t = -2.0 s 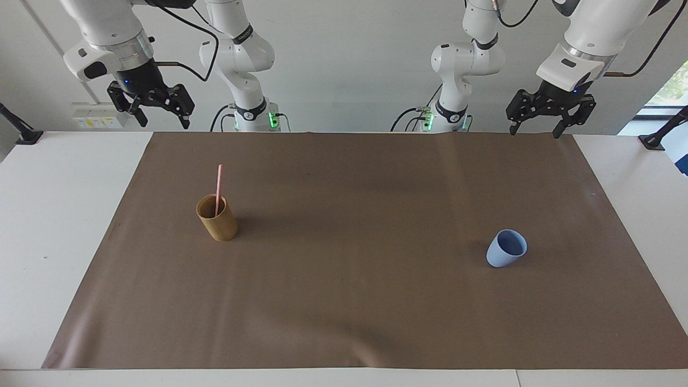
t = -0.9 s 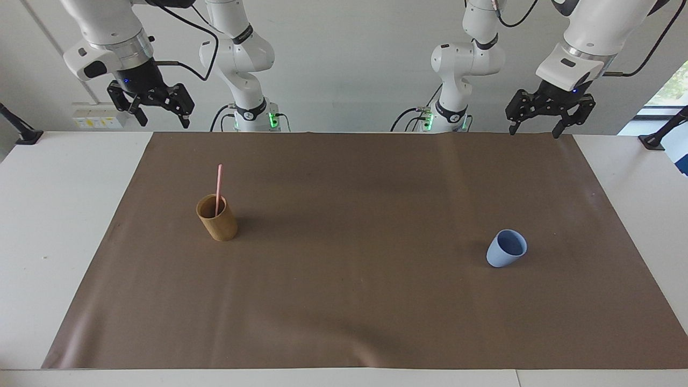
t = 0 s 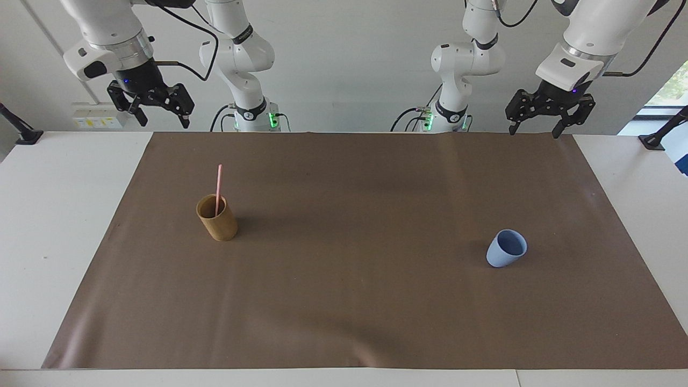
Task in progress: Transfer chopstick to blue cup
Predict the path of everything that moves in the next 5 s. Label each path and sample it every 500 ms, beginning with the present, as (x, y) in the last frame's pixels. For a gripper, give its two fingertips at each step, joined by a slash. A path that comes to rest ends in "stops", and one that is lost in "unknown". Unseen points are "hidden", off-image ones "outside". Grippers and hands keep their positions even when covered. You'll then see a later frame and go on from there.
blue cup: (506, 248) (506, 248) (506, 248) (506, 248) (506, 248) (506, 248) (506, 248) (506, 248) (506, 248) (508, 248) (500, 232)
robot's left gripper: (515, 132)/(555, 134) (514, 132)/(555, 134) (514, 132)/(555, 134) (515, 133)/(555, 135) (527, 142)/(570, 144) (549, 180)/(590, 183) (545, 220)/(583, 224) (523, 236)/(557, 239) (519, 248)/(539, 250) (526, 249)/(527, 249) (528, 230)/(530, 230)

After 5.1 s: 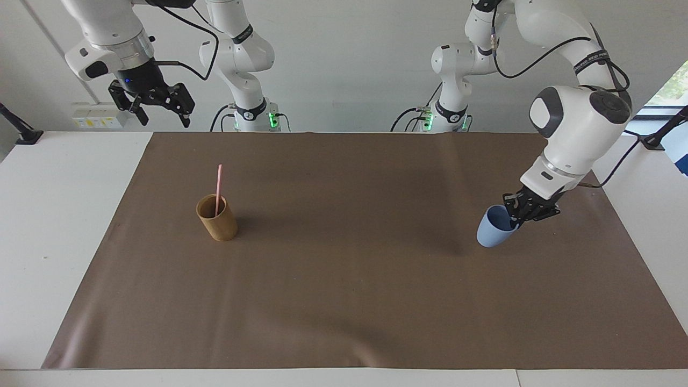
blue cup: (497, 226) (416, 213) (359, 194) (349, 189) stops
pink chopstick: (218, 199) (218, 199) (218, 199) (218, 199) (218, 199) (218, 199) (218, 199) (218, 199) (218, 199) (219, 197) (216, 185)
robot's left gripper: (514, 226)/(516, 226) (429, 212)/(431, 212) (371, 193)/(372, 193) (359, 187)/(360, 187) (358, 187)/(361, 187) (348, 184)/(375, 187) (388, 171)/(420, 174) (451, 163)/(487, 168) (499, 134)/(538, 137) (501, 120)/(539, 122) (502, 119)/(540, 121)
robot's right gripper: (147, 123)/(186, 125) (148, 122)/(187, 125) (145, 119)/(184, 122) (146, 126)/(185, 128) (150, 127)/(188, 129) (179, 146)/(211, 150) (201, 169)/(228, 176) (207, 172)/(232, 180) (217, 173)/(226, 176) (220, 174)/(223, 175) (216, 153)/(218, 153)

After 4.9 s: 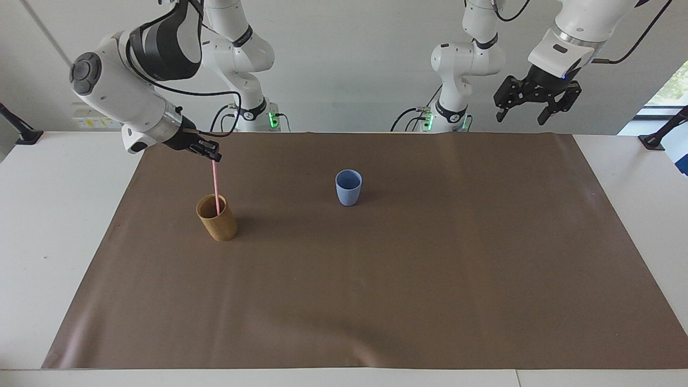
pink chopstick: (216, 187) (215, 174) (267, 149) (324, 142) (348, 148) (352, 162) (351, 171) (357, 172) stops
robot's right gripper: (217, 159)/(219, 159) (222, 124)/(225, 125) (275, 116)/(277, 117) (334, 109)/(336, 111) (358, 114)/(360, 116) (360, 138)/(361, 139) (359, 145)/(361, 147) (346, 141)/(360, 156) (293, 160)/(321, 170) (223, 159)/(255, 163) (169, 153)/(203, 157)

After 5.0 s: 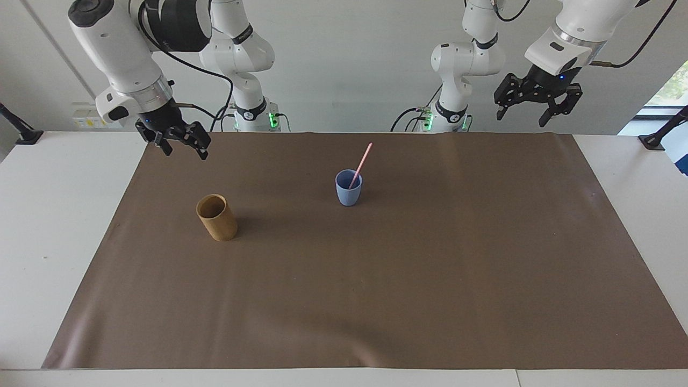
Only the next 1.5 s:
robot's right gripper: (170, 153)/(204, 157) (142, 127)/(180, 133) (149, 123)/(188, 129) (153, 121)/(191, 126)

